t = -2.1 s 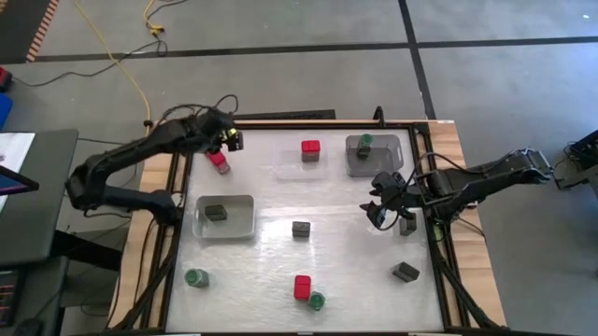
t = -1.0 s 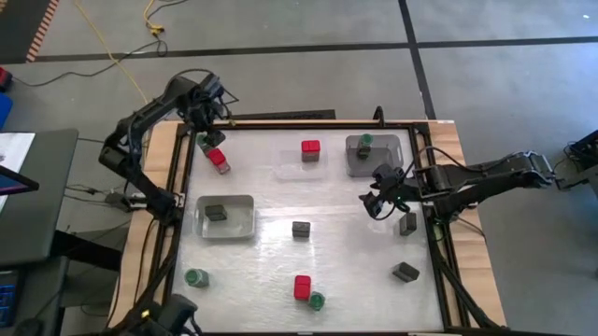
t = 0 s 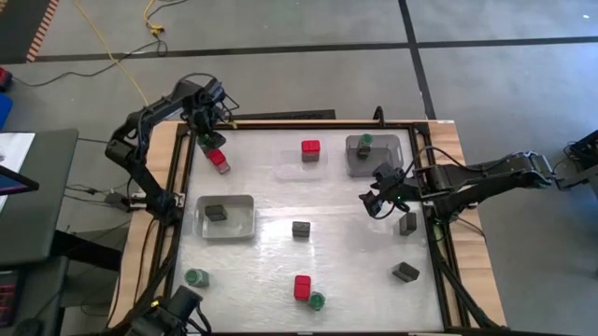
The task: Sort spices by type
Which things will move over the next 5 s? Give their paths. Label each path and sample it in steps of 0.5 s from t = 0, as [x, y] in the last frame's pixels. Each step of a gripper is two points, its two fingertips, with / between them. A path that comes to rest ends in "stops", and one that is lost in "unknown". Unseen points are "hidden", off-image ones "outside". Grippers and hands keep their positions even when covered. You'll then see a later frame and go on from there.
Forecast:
green-capped spice bottle: [205, 145] [205, 145] [205, 145] [204, 145] [208, 139] [228, 138] [270, 166] [286, 190] [291, 192] stops
robot's left gripper: [201, 137]/[211, 147] [201, 135]/[210, 146] [201, 138]/[211, 149] [200, 141]/[206, 149] [201, 137]/[208, 144] [226, 131]/[233, 139] [260, 161]/[266, 171] [277, 183]/[282, 194] stops
robot's right gripper: [358, 197]/[370, 186] [358, 197]/[370, 187] [357, 197]/[369, 187] [357, 196]/[369, 187] [357, 196]/[369, 187] [358, 192]/[370, 183] [366, 189]/[374, 176] [320, 199]/[322, 179] [291, 204]/[292, 183] stops

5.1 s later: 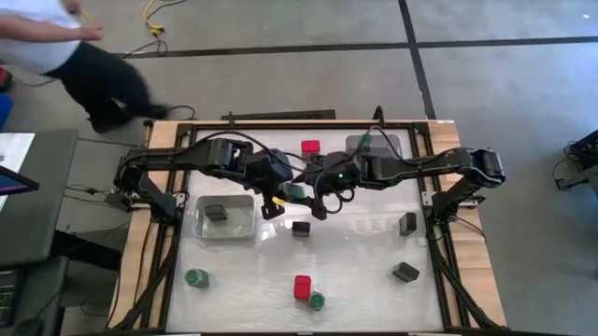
green-capped spice bottle: [292, 191] [295, 194] [296, 193] [309, 186] [335, 175] [347, 169] [344, 167] [336, 170] [333, 172] [329, 174] [327, 176]
robot's left gripper: [284, 185]/[286, 198] [286, 186]/[289, 199] [286, 185]/[289, 199] [285, 177]/[291, 196] [280, 166]/[289, 186] [320, 169]/[327, 189] [333, 164]/[338, 183] [335, 165]/[340, 184] stops
robot's right gripper: [291, 201]/[291, 181] [292, 203]/[291, 189] [292, 202]/[292, 188] [305, 194]/[306, 180] [344, 189]/[347, 176] [344, 186]/[346, 174] [339, 180]/[339, 167] [327, 186]/[326, 172] [323, 189]/[323, 175] stops

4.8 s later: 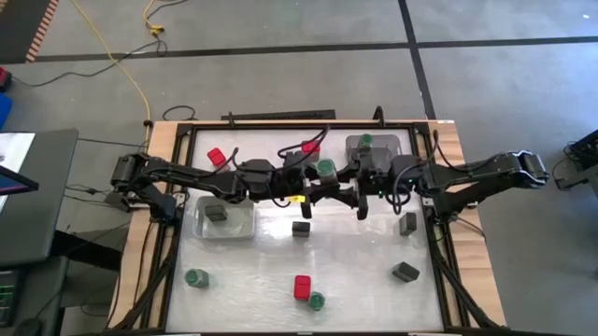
robot's left gripper: [336, 170]/[339, 182] [336, 172]/[339, 184] [332, 187]/[334, 199] [326, 192]/[328, 205] [326, 192]/[327, 205] [326, 193]/[328, 206] [327, 192]/[328, 205] [327, 191]/[329, 205] [326, 191]/[329, 206] [321, 187]/[323, 202] [305, 187]/[307, 201]
robot's right gripper: [323, 192]/[323, 177] [325, 196]/[325, 176] [349, 194]/[349, 173] [335, 199]/[334, 176] [319, 199]/[317, 177] [321, 201]/[320, 180] [322, 200]/[321, 185] [334, 196]/[333, 180] [356, 187]/[356, 172] [389, 178]/[391, 163] [384, 174]/[386, 161]

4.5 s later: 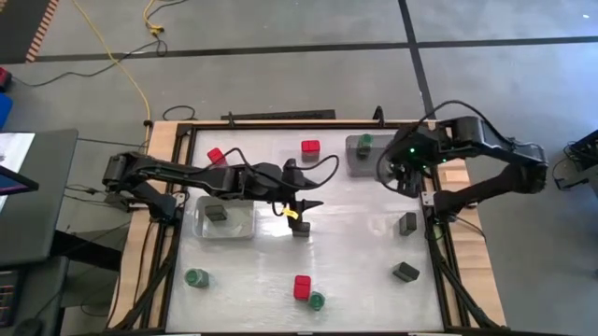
robot's left gripper: [321, 187]/[323, 202] [305, 187]/[307, 201] stops
robot's right gripper: [389, 178]/[391, 163] [384, 174]/[386, 161] [379, 160]/[380, 148] [380, 155]/[383, 143] [379, 154]/[381, 143] [379, 156]/[381, 144] [379, 154]/[381, 141] stops

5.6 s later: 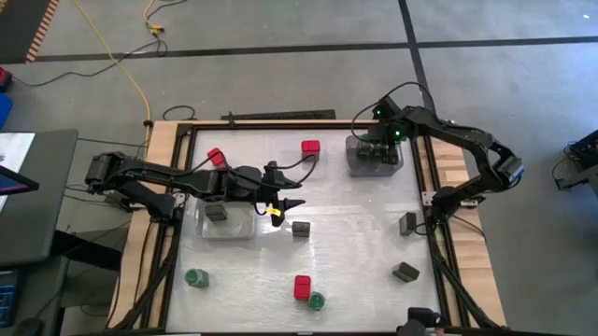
robot's left gripper: [303, 186]/[305, 200] [303, 186]/[305, 200] [303, 186]/[305, 200] [301, 176]/[306, 188] [295, 170]/[299, 181] [259, 156]/[258, 170] [225, 157]/[217, 168] [218, 154]/[208, 163] [219, 152]/[209, 160] stops
robot's right gripper: [379, 153]/[381, 135] [380, 145]/[383, 126] [393, 143]/[410, 130] [399, 166]/[414, 163] [358, 175]/[371, 167] [352, 182]/[366, 172] [352, 182]/[366, 171] [350, 174]/[364, 165] stops

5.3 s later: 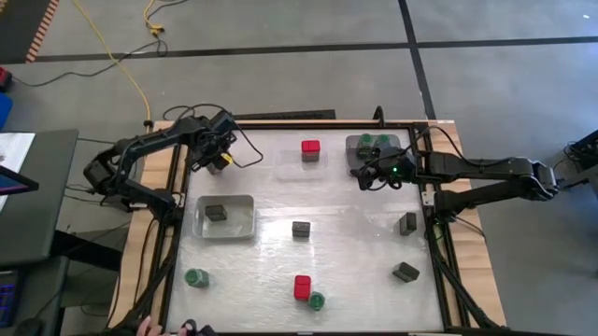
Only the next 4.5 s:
robot's left gripper: [221, 150]/[211, 158] [213, 150]/[204, 158] [212, 148]/[203, 157] [214, 147]/[206, 156] [216, 144]/[205, 157] [217, 145]/[207, 159] [214, 158]/[201, 168] [214, 153]/[203, 164] stops

